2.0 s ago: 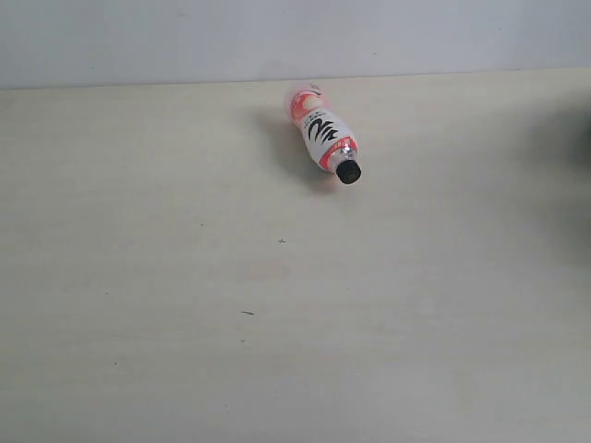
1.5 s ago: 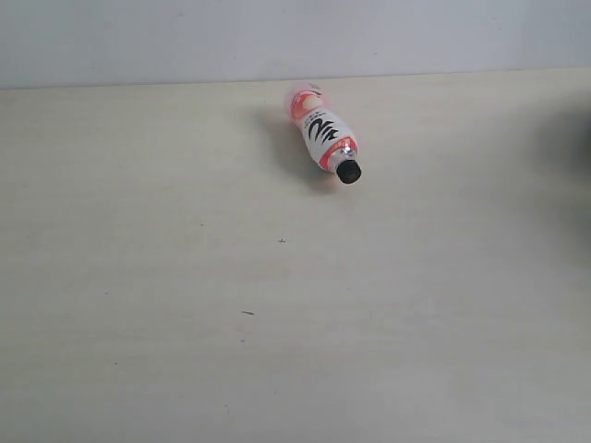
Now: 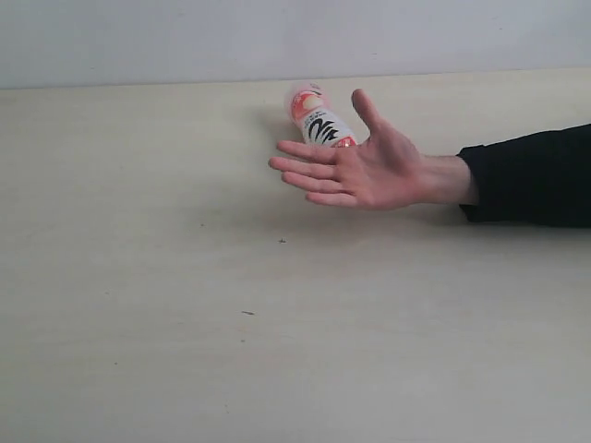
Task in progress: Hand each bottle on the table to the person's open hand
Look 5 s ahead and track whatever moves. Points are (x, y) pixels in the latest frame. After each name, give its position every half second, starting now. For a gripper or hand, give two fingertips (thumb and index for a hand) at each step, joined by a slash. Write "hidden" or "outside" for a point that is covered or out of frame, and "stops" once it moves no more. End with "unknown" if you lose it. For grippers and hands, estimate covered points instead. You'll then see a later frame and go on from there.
pink and white bottle with black cap: (322, 131) (322, 131) (322, 131) (322, 131) (322, 131) (319, 128) (314, 88) (330, 28) (342, 88) (363, 168) (357, 163)
person's hand: (357, 91)/(278, 145) (333, 131)/(277, 168) (330, 142)/(281, 174) (328, 146)/(281, 175) (328, 149)/(281, 174) (328, 151)/(281, 175) (326, 152)/(282, 177) (340, 130)/(284, 150) (369, 119)/(292, 127) (369, 128)/(293, 139) (363, 122)/(303, 140)
robot's right gripper: outside outside (325, 72)/(370, 50) (303, 100)/(351, 78) (300, 129)/(345, 109) (301, 130)/(333, 117) (293, 103)/(327, 92) (308, 12)/outside (318, 76)/(360, 65) (334, 153)/(375, 143) (321, 158)/(385, 144)

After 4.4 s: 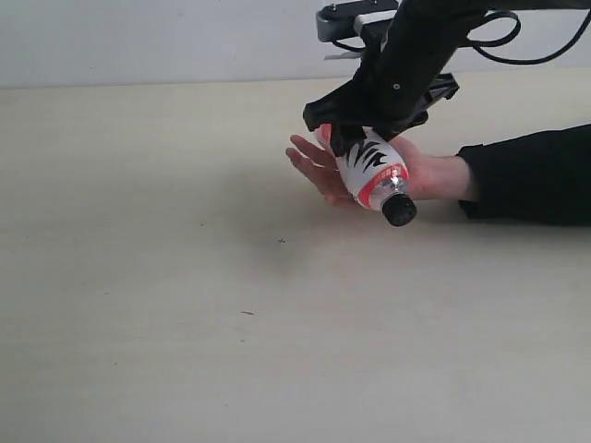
pink and white bottle with black cap: (364, 167) (359, 168) (351, 150) hidden hidden hidden hidden hidden hidden hidden hidden
person's hand: (369, 127)/(291, 138) (365, 126)/(300, 141) (357, 110)/(311, 136) outside outside outside outside outside outside outside outside
robot's right gripper: (336, 148)/(377, 139) (324, 157)/(382, 145) (357, 22)/(416, 14) (540, 120)/(541, 120) (559, 112)/(561, 112) (552, 85)/(554, 84) (587, 59)/(589, 58) outside outside outside outside

